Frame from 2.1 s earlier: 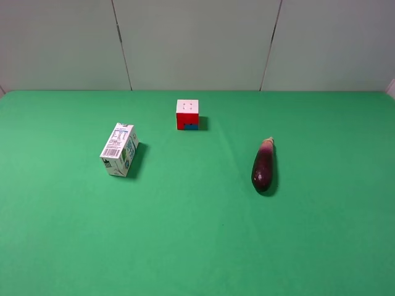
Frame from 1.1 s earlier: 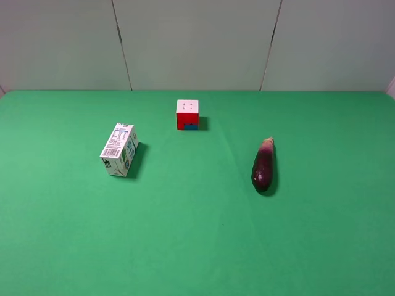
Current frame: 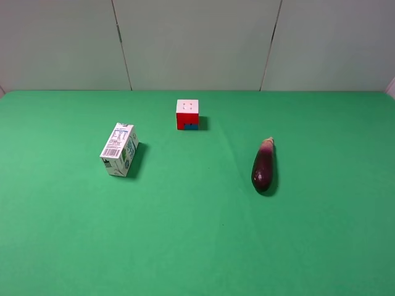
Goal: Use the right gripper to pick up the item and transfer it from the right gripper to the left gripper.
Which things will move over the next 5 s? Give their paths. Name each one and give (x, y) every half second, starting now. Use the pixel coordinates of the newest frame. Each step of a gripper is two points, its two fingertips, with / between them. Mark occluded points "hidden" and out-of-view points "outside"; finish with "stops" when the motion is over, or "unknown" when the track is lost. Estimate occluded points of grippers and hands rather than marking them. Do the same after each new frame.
purple eggplant: (263, 165) (263, 165) (263, 165) (263, 165) (263, 165) (263, 165) (263, 165) (263, 165) (263, 165) (271, 159) (286, 131)
right gripper: outside (315, 152)/(372, 146) (267, 162)/(318, 162) (247, 168)/(296, 167) (239, 165)/(286, 163) (241, 182)/(286, 178) (242, 185)/(283, 181) (246, 186)/(279, 183) (252, 185)/(274, 182) (258, 180)/(282, 178) (276, 161)/(300, 156)

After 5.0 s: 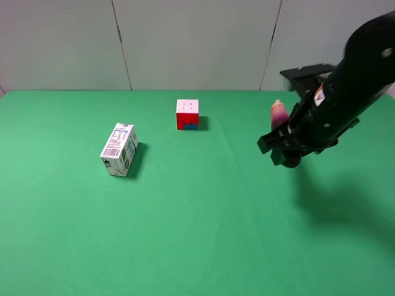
purple eggplant: (285, 134) (284, 119) (270, 122) (257, 127) (244, 132) (234, 146) (216, 157) (207, 161) stops
left gripper: outside outside outside outside outside (65, 107)/(65, 180) (101, 117)/(92, 191) (143, 124)/(131, 195) (162, 125)/(156, 186) (156, 135)/(154, 152) (155, 136)/(152, 151)
right gripper: (275, 163)/(299, 158) (280, 154)/(304, 144) (275, 161)/(296, 142) (268, 167)/(287, 142) (262, 173)/(279, 142) (261, 185)/(276, 147) (247, 193)/(258, 154) (239, 197)/(249, 157) stops

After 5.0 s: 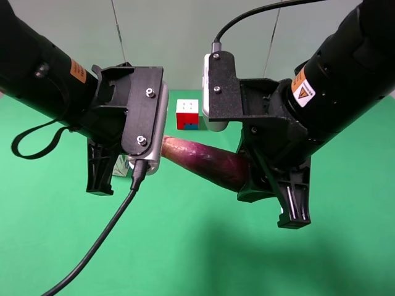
purple eggplant: (206, 163) (209, 159) (215, 148) (216, 144) (216, 142) (216, 141) (216, 140) (216, 139) (216, 139) (216, 139) (210, 133)
right gripper: (238, 199)/(248, 158) (236, 201)/(245, 150) (228, 207)/(236, 130) (246, 183)/(258, 107) (272, 158)/(290, 87) (326, 149)/(350, 79) (376, 139)/(394, 71) outside outside outside outside

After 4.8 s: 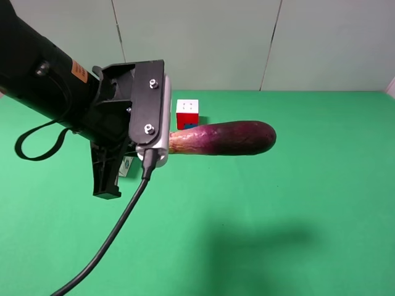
purple eggplant: (215, 138) (203, 126) (175, 110) (108, 85) (62, 75) (53, 108) (59, 133) (67, 145) (71, 150) (74, 154) (74, 154)
left gripper: (157, 137)/(157, 151) (150, 136)/(156, 150) (132, 128)/(143, 141) (85, 101)/(98, 108) (41, 87)/(56, 93) (30, 124)/(43, 130) (37, 149)/(49, 155) (44, 159)/(60, 165) (42, 159)/(66, 170) (38, 159)/(72, 174) (14, 153)/(44, 167)

